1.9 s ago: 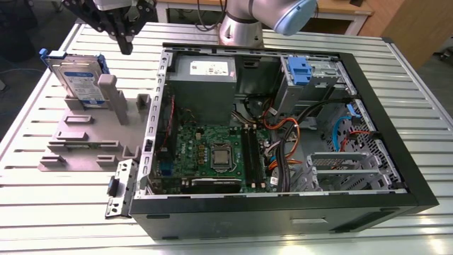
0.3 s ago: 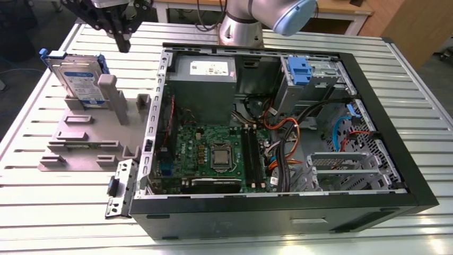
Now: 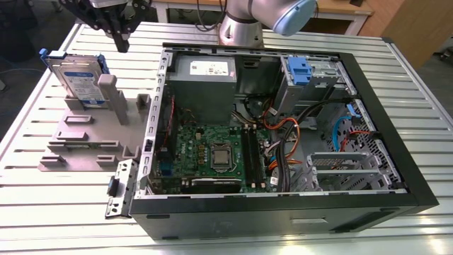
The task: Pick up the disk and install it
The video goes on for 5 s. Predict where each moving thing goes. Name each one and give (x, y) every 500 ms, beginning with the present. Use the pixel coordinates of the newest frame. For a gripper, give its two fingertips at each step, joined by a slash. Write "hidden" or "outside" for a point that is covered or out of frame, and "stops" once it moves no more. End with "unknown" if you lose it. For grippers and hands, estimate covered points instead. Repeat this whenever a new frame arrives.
gripper: (127, 50)/(126, 50) (125, 50)/(124, 50) (123, 50)/(123, 50) (122, 50)/(121, 50) (120, 50)/(120, 50) (119, 50)/(119, 50) (118, 50)/(118, 50) (116, 50)/(116, 50) (115, 50)/(115, 50) (113, 50)/(113, 50) (111, 50)/(111, 50)

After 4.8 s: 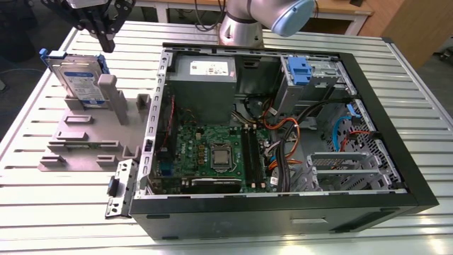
gripper: (112, 50)/(112, 50) (110, 50)/(110, 50) (109, 50)/(109, 50) (109, 49)/(108, 49) (108, 48)/(108, 48) (108, 48)/(107, 48) (107, 47)/(107, 46) (106, 45)/(106, 45) (105, 44)/(104, 44) (103, 43)/(103, 43) (101, 43)/(100, 43)

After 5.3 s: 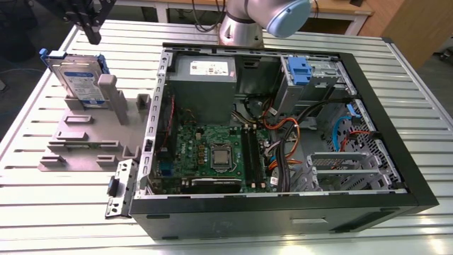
gripper: (98, 42)/(98, 42) (95, 42)/(94, 42) (94, 42)/(94, 42) (94, 42)/(94, 42) (91, 42)/(91, 42) (88, 42)/(88, 42) (86, 41)/(85, 41) (79, 40)/(79, 40) (73, 39)/(73, 39) (69, 39)/(69, 39) (62, 39)/(62, 39)

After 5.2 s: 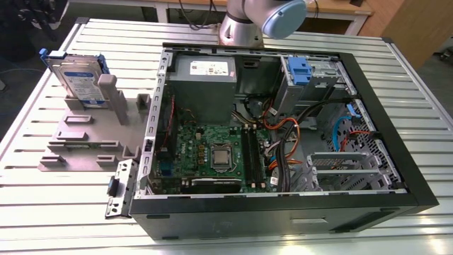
gripper: (60, 40)/(59, 39) (54, 39)/(54, 39) (51, 40)/(51, 40) stops

